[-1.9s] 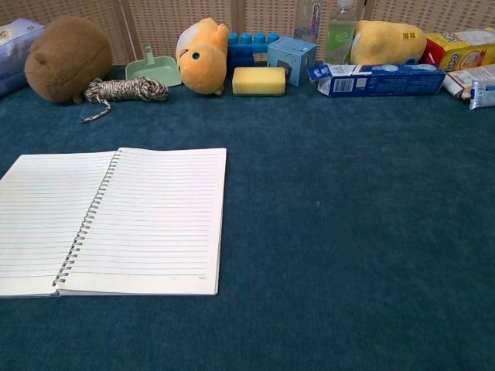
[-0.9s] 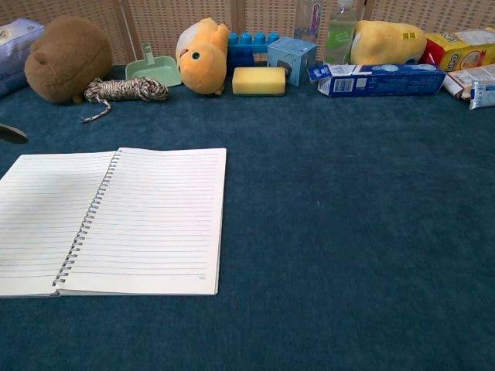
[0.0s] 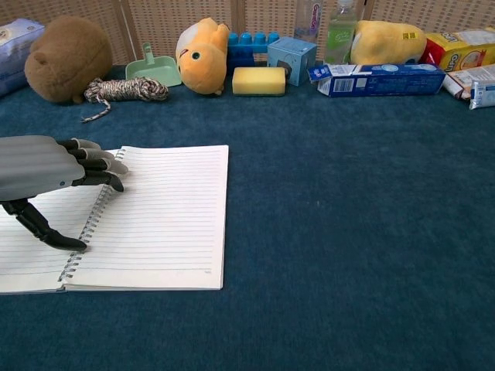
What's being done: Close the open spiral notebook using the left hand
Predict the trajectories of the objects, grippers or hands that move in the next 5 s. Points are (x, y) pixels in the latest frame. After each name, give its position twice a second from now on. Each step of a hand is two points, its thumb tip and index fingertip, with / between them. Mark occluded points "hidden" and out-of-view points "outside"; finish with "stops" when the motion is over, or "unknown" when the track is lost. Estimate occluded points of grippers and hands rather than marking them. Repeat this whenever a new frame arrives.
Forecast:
white spiral notebook: (94, 216) (68, 223) (33, 248) (15, 269) (15, 269) (9, 275) (0, 284) stops
left robot hand: (87, 247)/(123, 190) (46, 254)/(89, 196) (0, 282)/(51, 221) (0, 309)/(5, 249) (0, 284)/(16, 224) (0, 285)/(13, 224) outside (0, 271)/(0, 211) outside outside outside

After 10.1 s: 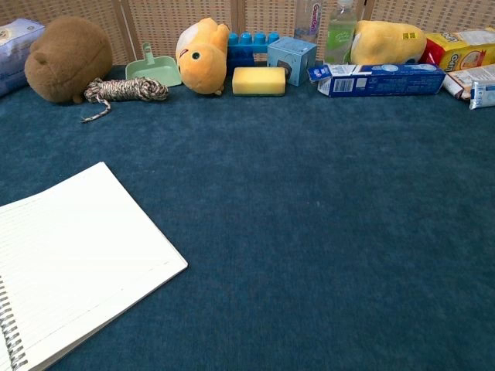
white spiral notebook: (1, 287) (2, 287) (5, 286) (8, 284) (18, 278) (35, 268) (72, 249) (103, 228) (132, 206) (166, 197) (184, 201)
left robot hand: outside outside outside outside outside outside outside outside (40, 148)/(112, 81) (121, 128)/(198, 66) (157, 146)/(237, 90)

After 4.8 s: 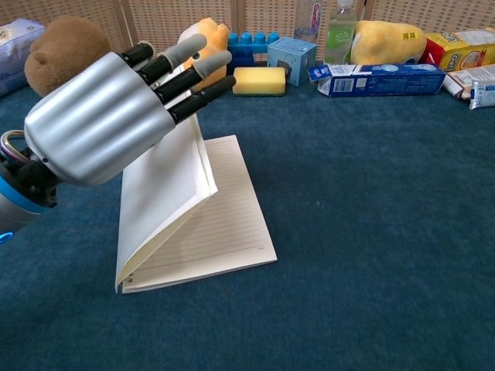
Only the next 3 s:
white spiral notebook: (179, 198) (191, 205) (189, 210) (188, 214) stops
left robot hand: (155, 137)/(236, 80) (161, 161)/(239, 106) (157, 182)/(230, 136) (149, 195)/(219, 154) (131, 176)/(204, 125) outside outside

